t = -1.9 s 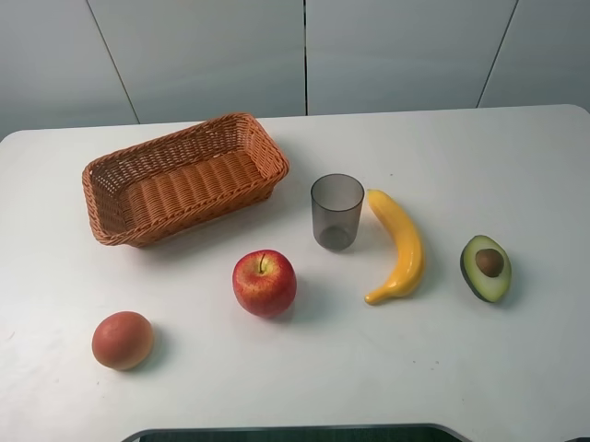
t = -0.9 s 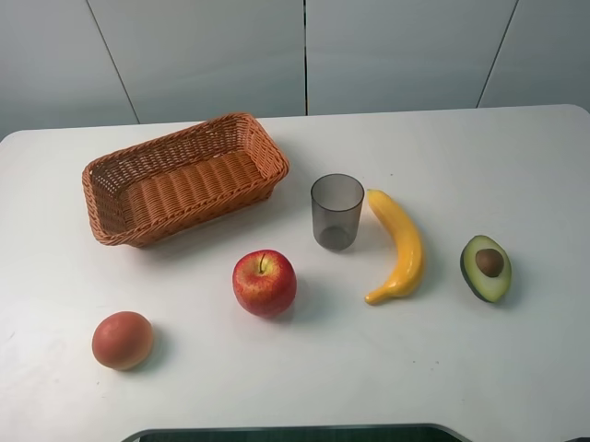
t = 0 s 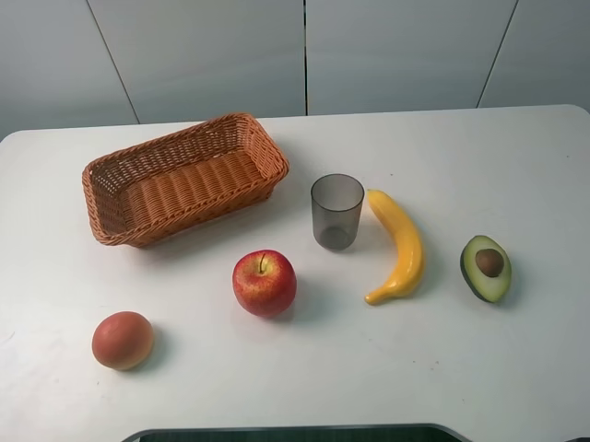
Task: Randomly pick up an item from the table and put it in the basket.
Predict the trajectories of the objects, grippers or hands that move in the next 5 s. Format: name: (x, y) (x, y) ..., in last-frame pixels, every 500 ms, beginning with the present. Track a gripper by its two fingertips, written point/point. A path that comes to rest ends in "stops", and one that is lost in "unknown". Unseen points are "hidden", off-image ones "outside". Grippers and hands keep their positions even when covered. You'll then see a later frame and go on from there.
red apple: (265, 284) (265, 284) (265, 284) (265, 284) (265, 284) (265, 284) (265, 283) (263, 278) (263, 276) (251, 239) (233, 184)
black robot gripper: outside (547, 183)/(585, 208) (431, 222)/(473, 234) (316, 262)/(361, 260) (273, 284)/(308, 269) (269, 295)/(289, 268) (267, 306)/(271, 268) (265, 307)/(269, 266) (264, 306)/(268, 264) (246, 264)/(258, 229) (220, 202)/(243, 178)

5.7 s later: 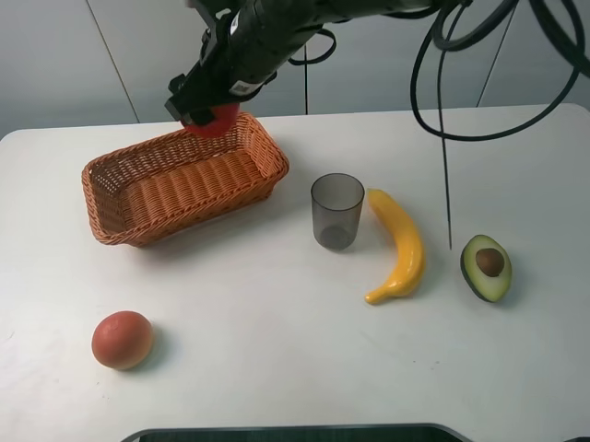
red apple: (209, 110) (214, 132) (221, 164) (171, 163) (180, 161) (197, 158) stops
black robot gripper: (184, 118)/(223, 108) (192, 146)/(229, 129) (194, 160)/(236, 136) (193, 152)/(238, 123) (245, 136)/(290, 106) (385, 99)/(458, 82) outside outside outside outside outside

